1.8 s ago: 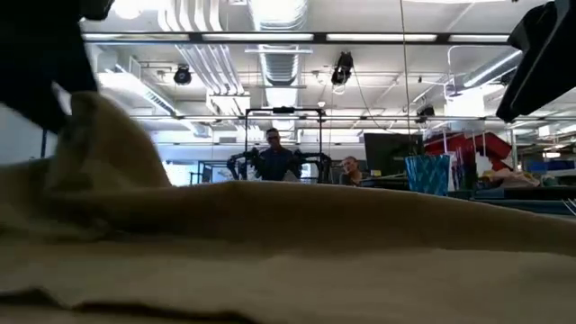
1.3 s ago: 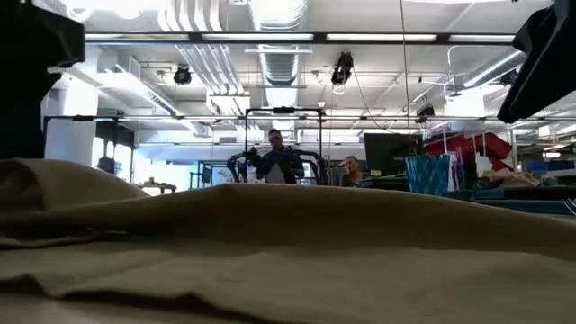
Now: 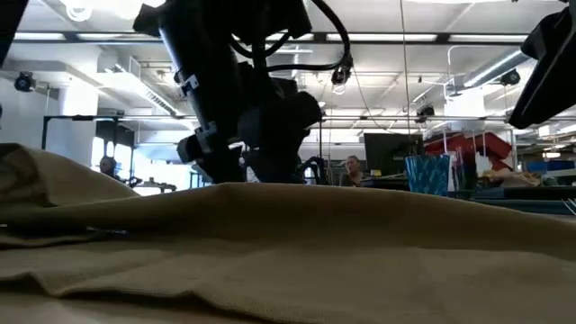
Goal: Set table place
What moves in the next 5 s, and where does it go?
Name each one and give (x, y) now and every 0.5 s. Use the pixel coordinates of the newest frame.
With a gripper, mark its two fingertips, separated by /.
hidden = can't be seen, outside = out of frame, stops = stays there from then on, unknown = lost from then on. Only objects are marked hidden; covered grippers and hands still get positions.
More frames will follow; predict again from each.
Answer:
beige cloth napkin: (265, 243) (265, 243) (265, 243) (268, 242) (270, 241) (269, 237) (268, 226) (266, 216) (261, 187) (243, 151) (268, 148)
left gripper: (232, 198)/(277, 198) (229, 192)/(256, 192) (226, 186)/(234, 186) (202, 153)/(210, 153) (187, 136)/(194, 136) (183, 134)/(190, 134) (177, 117)/(183, 116) (171, 99)/(176, 97) (146, 59)/(152, 57) outside outside
right gripper: (511, 123)/(519, 127) (502, 130)/(510, 134) (493, 136)/(500, 141) (435, 165)/(444, 169) (399, 189)/(408, 192) (400, 186)/(408, 189) (405, 157)/(412, 160) (410, 129)/(416, 131) (426, 65)/(431, 67) outside outside

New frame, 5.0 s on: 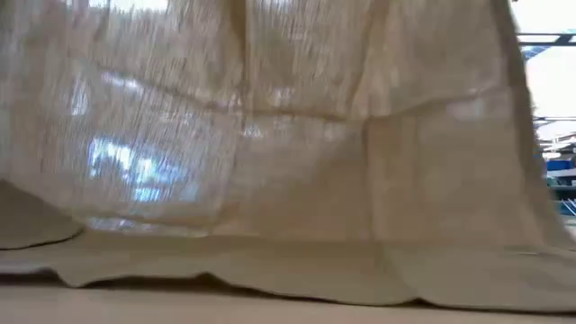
beige cloth napkin: (268, 148) (277, 162) (277, 164) (286, 162) (265, 169) (325, 181) (384, 193) (432, 202) (432, 200) (432, 198) (421, 188)
left gripper: outside outside outside outside outside outside outside outside (231, 109)/(156, 83) (257, 240)/(198, 203) (239, 216)/(228, 211)

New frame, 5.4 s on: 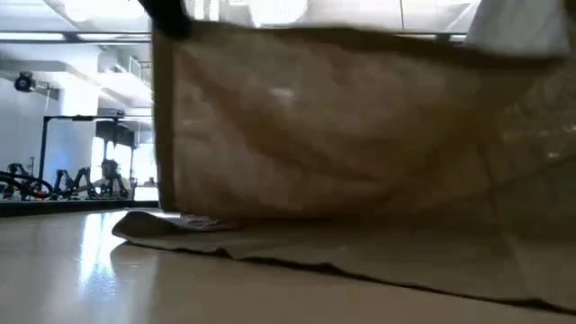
beige cloth napkin: (378, 155) (356, 140) (331, 148) (307, 156) (288, 162) (285, 163) (272, 166) (263, 153) (265, 174) (294, 187) (292, 205)
left gripper: (182, 38)/(176, 34) outside outside outside outside outside outside outside (11, 29)/(4, 25) outside outside
right gripper: outside outside outside outside outside outside outside outside (479, 1)/(485, 3) (521, 15)/(528, 19) outside

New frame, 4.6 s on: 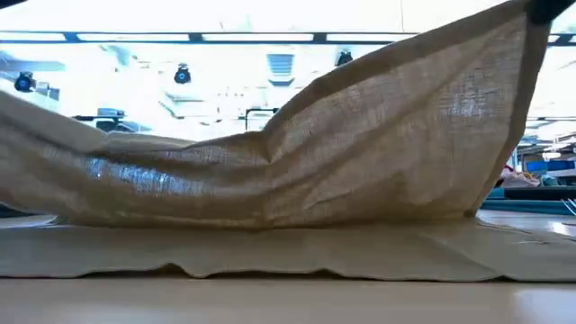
beige cloth napkin: (301, 189) (290, 208) (279, 228) (274, 244) stops
right gripper: (531, 18)/(539, 22) outside outside outside (512, 89)/(519, 93) (341, 112)/(349, 114) (283, 134)/(290, 137) (224, 157)/(230, 160) (165, 174)/(170, 178) (113, 177)/(119, 184) (110, 205)/(116, 209)

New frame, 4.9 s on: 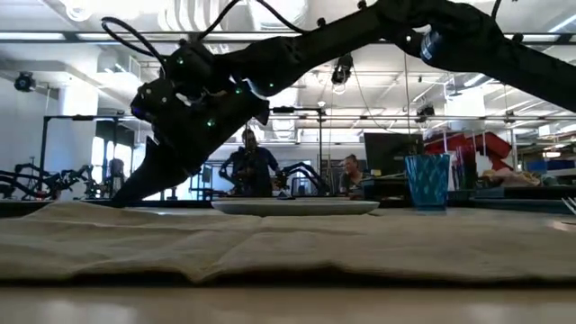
beige cloth napkin: (270, 245) (270, 244) (271, 243) (275, 243) (275, 242) (275, 243) (271, 244) (266, 250) (233, 232) (239, 164) (237, 127)
right gripper: (108, 203)/(114, 208) (117, 210)/(124, 214) (131, 216)/(139, 219) (160, 217)/(168, 219) (169, 215)/(177, 217) (172, 213)/(180, 215) (171, 216)/(179, 219) (168, 201)/(175, 204) (182, 142)/(190, 144) (245, 62)/(253, 65) (292, 9)/(299, 11)

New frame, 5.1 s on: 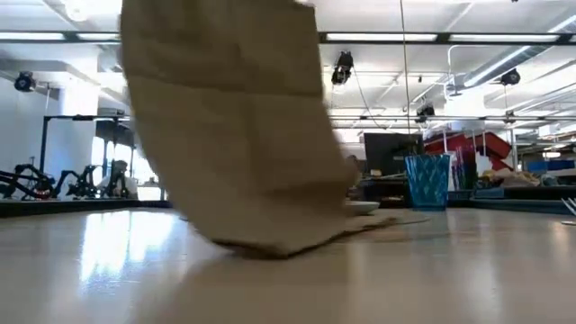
beige cloth napkin: (236, 121) (162, 155) (144, 148) (131, 227) (142, 227) (144, 225) (140, 222) (140, 200) (147, 169) (165, 132) (180, 120)
left gripper: outside outside (92, 13)/(106, 5) outside outside outside outside outside (11, 131)/(20, 119) outside outside
right gripper: (300, 0)/(307, 2) (323, 27)/(376, 23) (366, 73)/(420, 79) (331, 156)/(396, 148) (244, 178)/(270, 184) (233, 189)/(243, 195) (235, 202)/(243, 206) (251, 172)/(259, 176) (264, 148)/(272, 152) outside outside

